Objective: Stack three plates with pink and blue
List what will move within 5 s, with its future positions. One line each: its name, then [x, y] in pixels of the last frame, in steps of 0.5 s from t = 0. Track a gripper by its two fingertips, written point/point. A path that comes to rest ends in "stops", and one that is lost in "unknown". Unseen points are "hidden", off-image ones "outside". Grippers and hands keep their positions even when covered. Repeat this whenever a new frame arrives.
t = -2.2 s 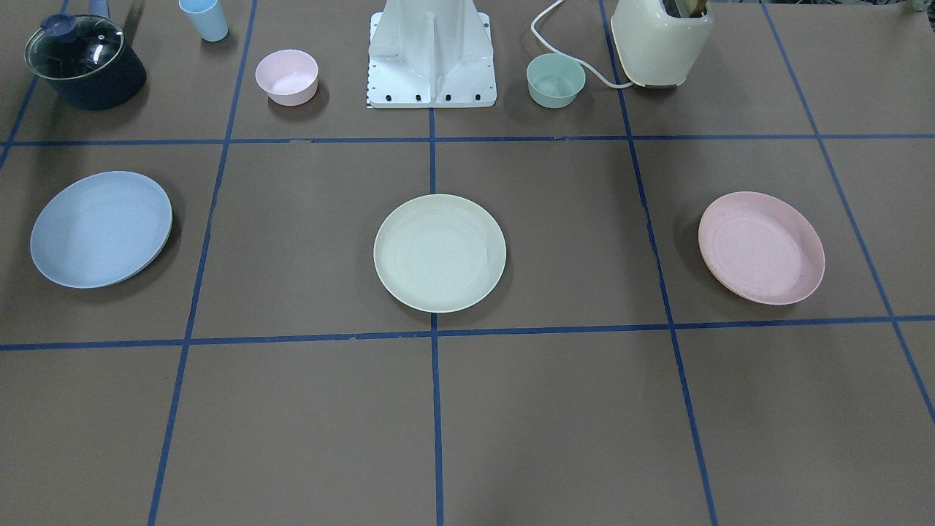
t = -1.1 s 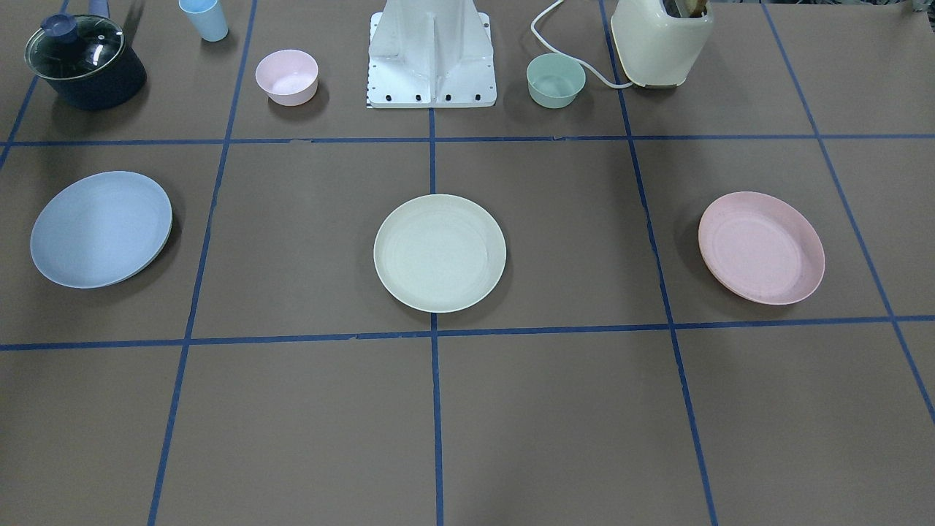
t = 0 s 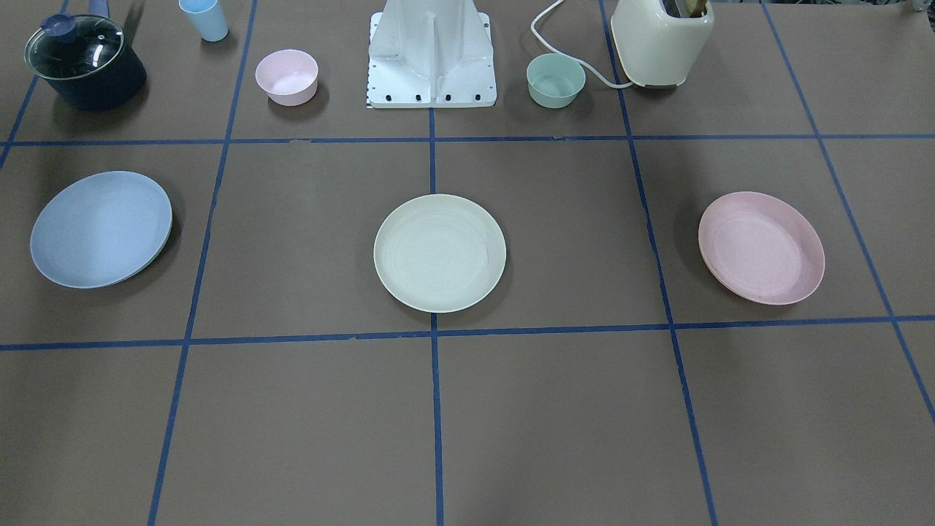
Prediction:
pink plate: [761, 247] [761, 247] [761, 247] [758, 246] [739, 239] [703, 220] [558, 199] [491, 218] [432, 240] [432, 244] [435, 248]
robot's left gripper: outside/[922, 242] [886, 263]/[836, 249] [840, 265]/[798, 255] [812, 264]/[800, 261] [795, 251]/[792, 250] [771, 239]/[768, 237] [631, 217]/[628, 216] [507, 241]/[504, 240] [495, 248]/[492, 247] [498, 251]/[495, 250] [520, 252]/[485, 246]

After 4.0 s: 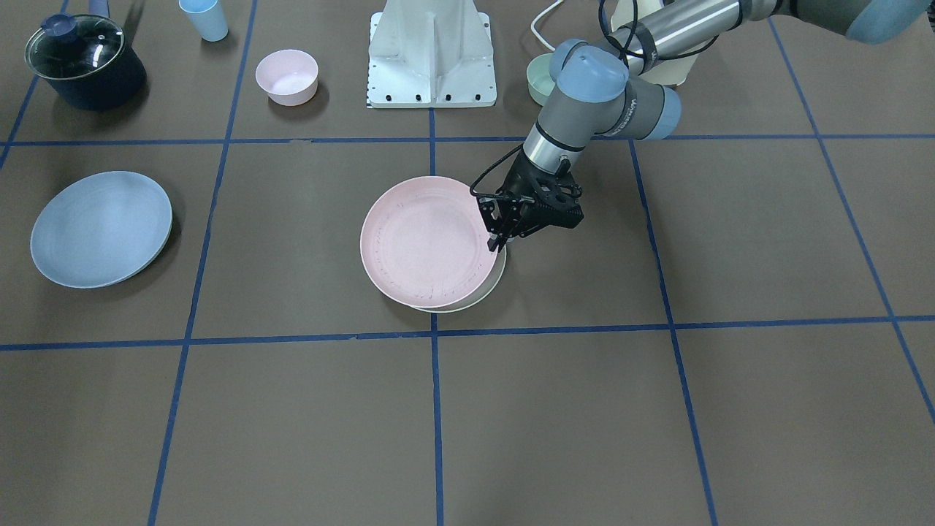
blue plate: [101, 228] [101, 228] [101, 228] [101, 228] [101, 228] [101, 228] [110, 228] [131, 228] [152, 228] [234, 230] [343, 233]
robot's left gripper: [495, 248]/[492, 247] [499, 251]/[495, 250] [521, 252]/[485, 246] [578, 239]/[528, 221] [658, 241]/[605, 217] stops
robot's right gripper: outside outside outside outside [64, 219]/[9, 227] [54, 225]/[14, 230] [48, 229]/[27, 232] [48, 231]/[45, 231] [85, 236]/[83, 236] [187, 264]/[184, 265] [316, 254]/[313, 255]

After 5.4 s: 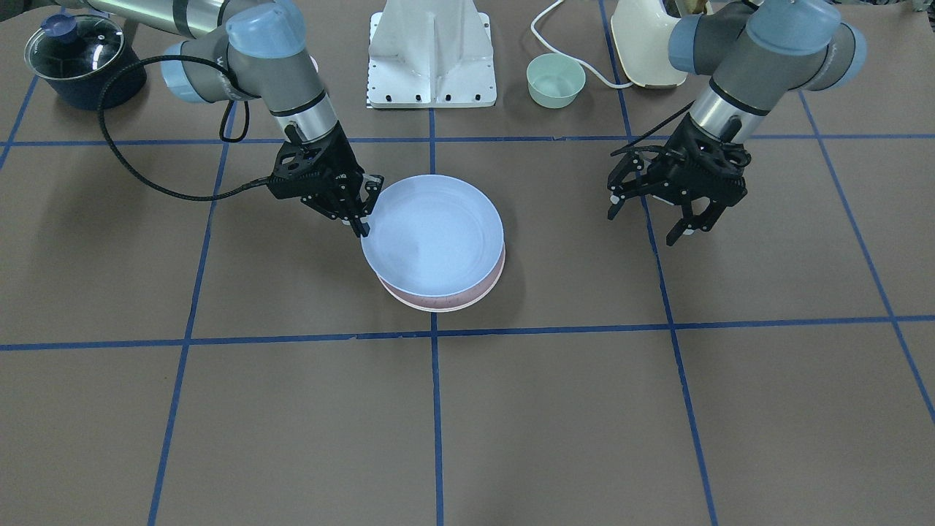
robot's left gripper: [665, 242]/[612, 217] [666, 241]/[612, 217] [675, 240]/[622, 217] [756, 240]/[698, 216] [918, 231]/[850, 207] outside outside outside outside outside outside
robot's right gripper: [358, 242]/[356, 243] [383, 238]/[357, 240] [368, 247]/[311, 248] [218, 270]/[146, 278] outside outside outside stops

